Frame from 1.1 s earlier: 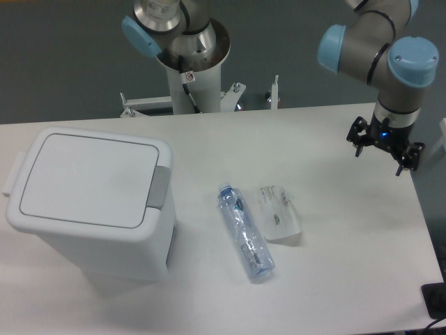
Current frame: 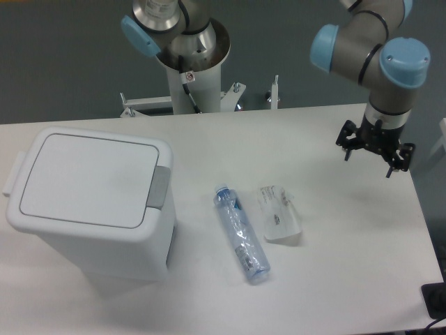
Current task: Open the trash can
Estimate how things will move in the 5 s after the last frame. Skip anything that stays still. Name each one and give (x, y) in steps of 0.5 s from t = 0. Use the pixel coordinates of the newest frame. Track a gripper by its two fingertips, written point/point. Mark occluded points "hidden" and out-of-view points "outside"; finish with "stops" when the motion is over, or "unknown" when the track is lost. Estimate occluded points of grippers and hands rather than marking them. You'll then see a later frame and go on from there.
white trash can lid: (89, 180) (89, 180) (89, 180) (89, 180) (89, 180) (89, 180) (89, 180) (89, 180) (33, 147) (25, 145) (25, 145)
gripper: (390, 173)/(352, 157) (358, 190)/(317, 180) (324, 207)/(282, 198) (283, 219)/(238, 210) (262, 213)/(211, 202) (226, 204)/(173, 190) (219, 203)/(168, 190) (218, 205)/(168, 192) (217, 205)/(167, 191) (224, 203)/(173, 189) (279, 198)/(228, 190)

